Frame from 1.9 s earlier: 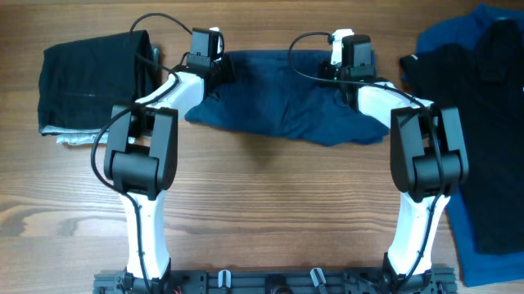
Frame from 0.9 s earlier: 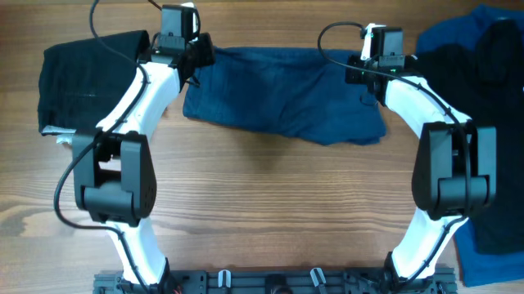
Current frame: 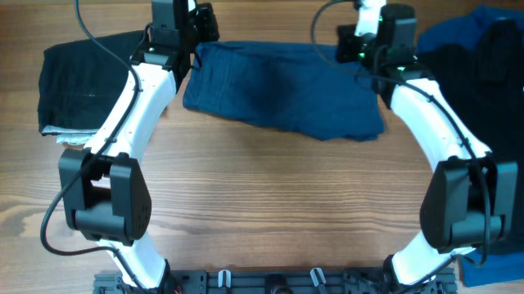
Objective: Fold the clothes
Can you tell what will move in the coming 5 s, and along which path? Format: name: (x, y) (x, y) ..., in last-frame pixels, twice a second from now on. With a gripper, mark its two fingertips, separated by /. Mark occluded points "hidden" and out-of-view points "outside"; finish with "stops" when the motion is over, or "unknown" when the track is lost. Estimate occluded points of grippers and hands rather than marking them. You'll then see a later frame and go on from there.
robot's left gripper: (205, 10)/(205, 10) (233, 71)/(233, 71) (229, 81)/(229, 81) stops
robot's right gripper: (336, 30)/(336, 30) (288, 65)/(288, 65) (290, 42)/(290, 42) (292, 50)/(293, 50) (291, 103)/(291, 102) (293, 115)/(294, 115) (286, 128)/(287, 128) (283, 98)/(283, 98) (287, 69)/(287, 69) (286, 81)/(286, 81) (285, 47)/(285, 47)

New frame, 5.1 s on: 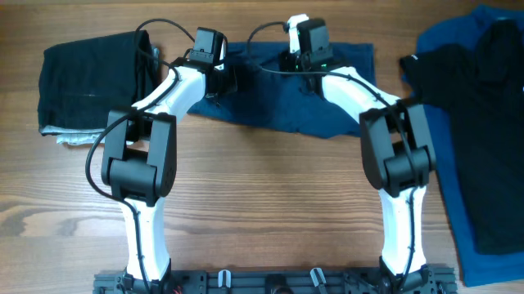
dark blue shorts: (285, 87) (285, 87) (285, 87) (284, 86) (282, 86) (282, 86) (282, 86) (280, 90) (279, 93) (279, 93) (275, 94)
robot's left gripper: (228, 84)/(228, 84) (216, 54)/(229, 52) (179, 61)/(203, 59) (232, 56)/(232, 56) (211, 48)/(211, 48) (186, 59)/(219, 53) (180, 79)/(214, 76) (182, 107)/(218, 105) (171, 102)/(208, 96) (176, 109)/(210, 101) (193, 106)/(202, 104)
robot's right gripper: (284, 54)/(284, 53) (292, 47)/(301, 46) (349, 69)/(386, 75) stops

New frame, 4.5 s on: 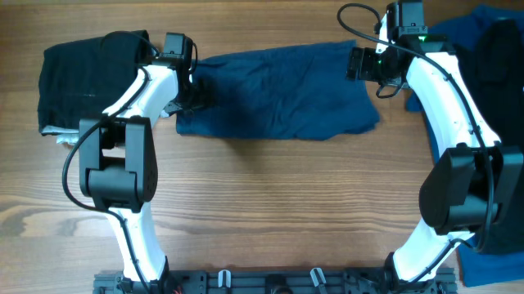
dark blue shorts: (279, 93) (275, 94) (270, 94) (265, 94) (256, 89) (261, 87) (275, 87) (297, 80) (257, 93) (236, 101) (242, 103)
robot's left gripper: (176, 109)/(210, 101) (193, 106)/(202, 104) (196, 106)/(197, 106) (186, 82)/(186, 82) (184, 72)/(184, 72) (198, 61)/(198, 61) (225, 62)/(225, 62) (260, 52)/(261, 52) (190, 72)/(191, 72) (161, 64)/(161, 64) (229, 71)/(229, 71)
robot's right gripper: (348, 70)/(386, 76) (348, 70)/(386, 76) (348, 59)/(386, 64) (326, 65)/(326, 66) (240, 112)/(240, 112) (322, 95)/(322, 95) (377, 105)/(377, 105) (377, 111)/(377, 111) (373, 120)/(373, 120) stops

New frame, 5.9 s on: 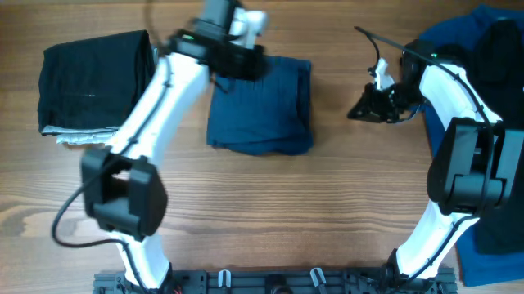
robot's left gripper: (261, 65)/(263, 66) (240, 102)/(240, 102) (243, 124)/(243, 124) (253, 120)/(253, 120) (291, 120)/(291, 120) (300, 135)/(300, 135) (259, 92)/(259, 92) (238, 111)/(238, 111) (234, 82)/(234, 82) (212, 97)/(212, 97) (223, 146)/(223, 146)
robot's right gripper: (347, 112)/(348, 113) (271, 74)/(271, 74) (281, 77)/(281, 77) (297, 54)/(298, 53) (293, 62)/(294, 62) (293, 71)/(293, 71) (307, 78)/(307, 78) (306, 136)/(307, 136) (298, 115)/(318, 114) (304, 63)/(305, 63) (300, 67)/(300, 67)

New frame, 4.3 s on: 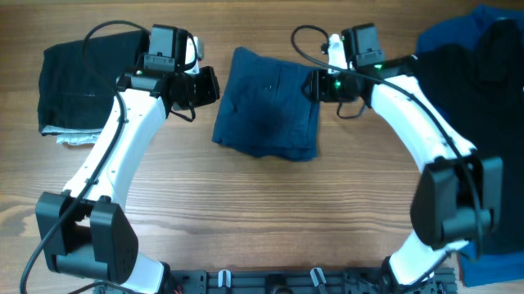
dark blue shorts: (269, 105) (269, 105) (273, 107) (272, 113) (266, 122) (264, 126) (264, 127) (265, 123) (270, 113) (272, 109) (269, 112)
robot's left gripper: (214, 91)/(216, 90) (211, 134)/(211, 134) (233, 143)/(233, 143) (226, 103)/(226, 103) (207, 83)/(213, 81) (272, 124)/(272, 124) (276, 136)/(276, 136) (237, 168)/(237, 168) (220, 156)/(222, 155) (201, 121)/(209, 117) (251, 130)/(270, 124)
robot's right gripper: (302, 87)/(319, 87) (302, 48)/(303, 48) (301, 73)/(302, 73) (305, 140)/(305, 140) (321, 142)/(325, 143) (359, 96)/(393, 112) (361, 72)/(394, 88) stops

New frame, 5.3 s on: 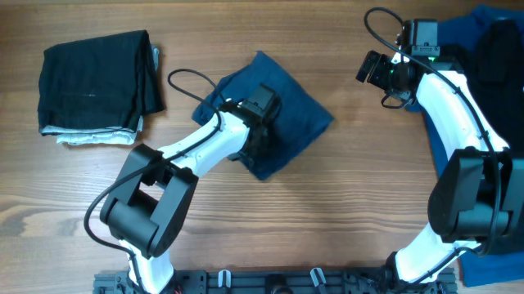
dark blue shorts: (265, 115) (246, 120) (246, 120) (246, 120) (238, 116) (202, 90) (167, 63) (109, 23) (87, 28) (82, 47) (79, 55)
robot's left gripper: (240, 150)/(258, 146) (192, 149)/(223, 144) (205, 156)/(230, 148) (204, 159)/(231, 149) (219, 155)/(223, 154) (213, 144)/(215, 144) (177, 70)/(178, 70) outside (89, 66)/(90, 66) outside (91, 74)/(92, 73)

